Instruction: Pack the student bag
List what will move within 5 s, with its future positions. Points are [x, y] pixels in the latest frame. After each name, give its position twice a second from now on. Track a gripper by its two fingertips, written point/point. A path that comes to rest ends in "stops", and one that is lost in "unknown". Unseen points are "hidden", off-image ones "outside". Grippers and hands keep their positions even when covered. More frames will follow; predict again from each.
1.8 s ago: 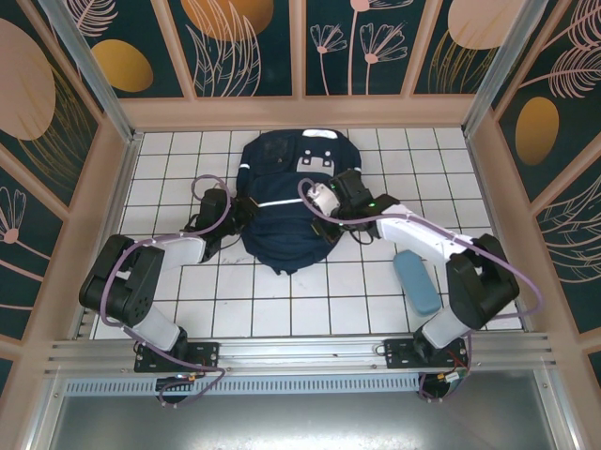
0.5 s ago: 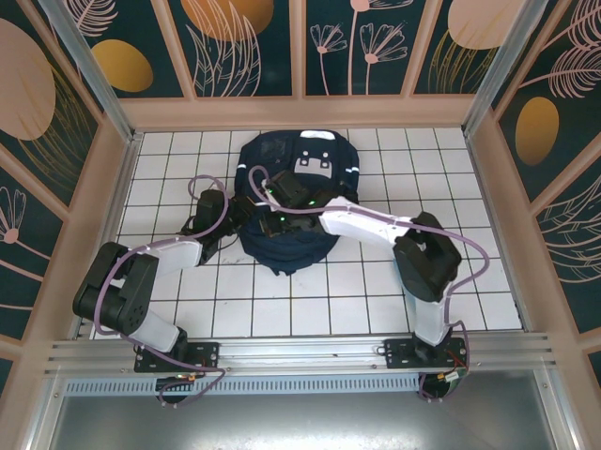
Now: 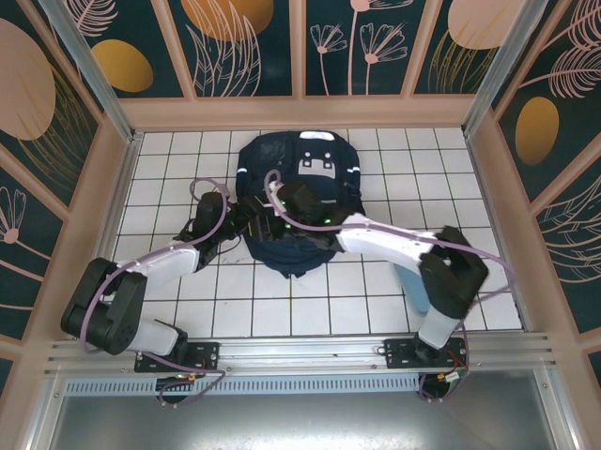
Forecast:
light blue pencil case: [417, 282] [417, 282] [417, 282] [417, 282] [405, 273] [390, 263] [380, 256] [370, 249] [372, 241] [378, 234] [371, 232]
robot's left gripper: [251, 212]/[259, 203] [245, 204]/[263, 198] [290, 201]/[312, 213] [292, 196]/[316, 209] [293, 197]/[318, 208] [301, 198]/[327, 206] [298, 196]/[325, 203] [288, 189]/[316, 203] [289, 192]/[314, 208] [298, 206]/[317, 228] [294, 194]/[310, 210]
robot's right gripper: [253, 227]/[265, 223] [326, 202]/[341, 212] [347, 200]/[360, 215] [401, 234]/[420, 253] [397, 258]/[416, 279] [379, 219]/[398, 239] [377, 238]/[404, 254] [363, 254]/[381, 265] [365, 250]/[372, 254] [378, 239]/[383, 242] [379, 237]/[384, 240]

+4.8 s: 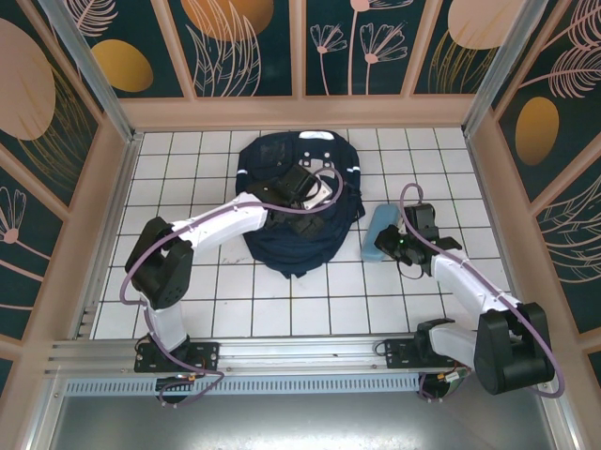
light blue pencil case: [380, 233] [357, 231] [333, 229] [322, 227] [313, 212] [304, 192] [304, 187] [316, 195] [315, 194] [308, 191] [307, 189]
robot's left gripper: [296, 203]/[314, 222] [294, 193]/[303, 200] [294, 192]/[297, 195] [292, 200]/[296, 204] [293, 191]/[295, 192] [297, 185]/[299, 186] [299, 174]/[301, 175] [310, 184]/[312, 185] [311, 184]/[313, 185] [306, 182]/[307, 183] [306, 183]/[308, 183]
robot's right gripper: [379, 241]/[384, 244] [368, 232]/[372, 235] [329, 234]/[331, 235] [327, 234]/[330, 236] [316, 213]/[319, 217] [305, 195]/[307, 198] [302, 185]/[308, 197] [327, 188]/[331, 201] [324, 197]/[325, 200] [306, 194]/[306, 195] [326, 184]/[328, 189]

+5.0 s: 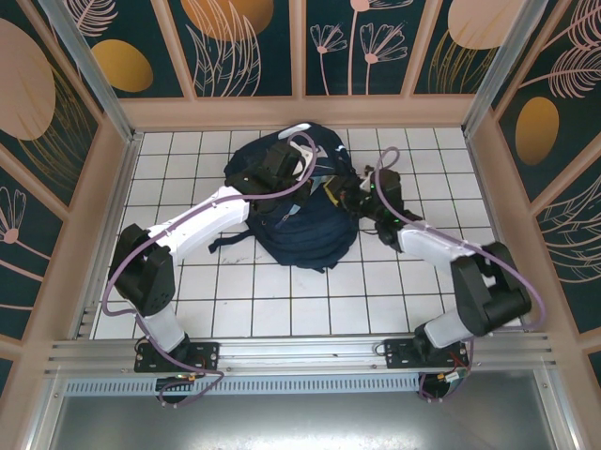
navy backpack: [296, 195] [296, 195] [296, 195] [296, 195] [296, 195] [296, 195] [296, 195] [301, 193] [307, 191] [314, 188] [305, 190]
robot's left gripper: [306, 182]/[307, 183] [307, 185]/[309, 185] [274, 175]/[300, 179] [227, 216]/[251, 205] [225, 216]/[248, 203] [226, 215]/[248, 202] [226, 213]/[248, 200] [247, 218]/[261, 207] [267, 217]/[271, 212] [262, 215]/[266, 211] [275, 213]/[284, 202]
robot's right gripper: [325, 184]/[327, 189] [351, 171]/[354, 176] [351, 175]/[360, 183] [282, 243]/[301, 244] [270, 230]/[291, 232] [286, 229]/[296, 230] [290, 228]/[297, 228] [292, 230]/[292, 230] [305, 225]/[305, 225] [345, 205]/[346, 205] [321, 211]/[321, 211]

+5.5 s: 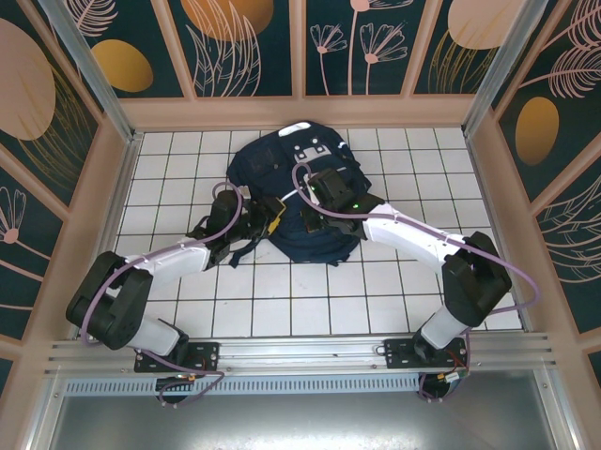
navy backpack: [302, 190] [302, 190] [294, 189] [290, 185] [288, 183] [284, 186] [281, 189] [281, 188] [286, 184] stops
robot's left gripper: [279, 218]/[284, 207] [280, 213]/[280, 212] [259, 205]/[259, 205] [249, 198]/[249, 197] [246, 195]/[246, 195] [223, 196]/[224, 195] [222, 201]/[234, 189] [244, 208]/[253, 196] [250, 202]/[252, 200] [244, 204]/[253, 197] [164, 206]/[189, 183]
robot's right gripper: [306, 214]/[307, 214] [308, 214]/[309, 214] [343, 194]/[343, 194] [339, 185]/[339, 185] [337, 176]/[337, 176] [313, 190]/[313, 190] [308, 197]/[308, 197] [310, 196]/[310, 196] [317, 193]/[317, 193] [322, 179]/[331, 171] [392, 166]/[428, 166]

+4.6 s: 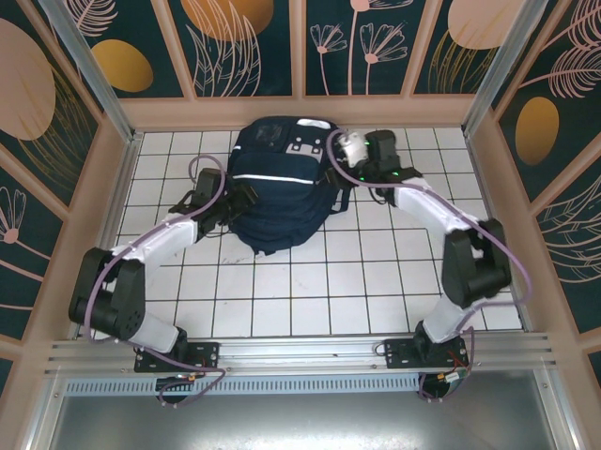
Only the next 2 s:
robot's left gripper: [236, 208]/[250, 196] [148, 217]/[174, 193] [142, 227]/[174, 210] [156, 212]/[191, 205] [154, 211]/[188, 202]
robot's right gripper: [330, 172]/[346, 162] [404, 175]/[440, 179] [414, 203]/[448, 211] [408, 201]/[441, 207] [409, 202]/[441, 209]

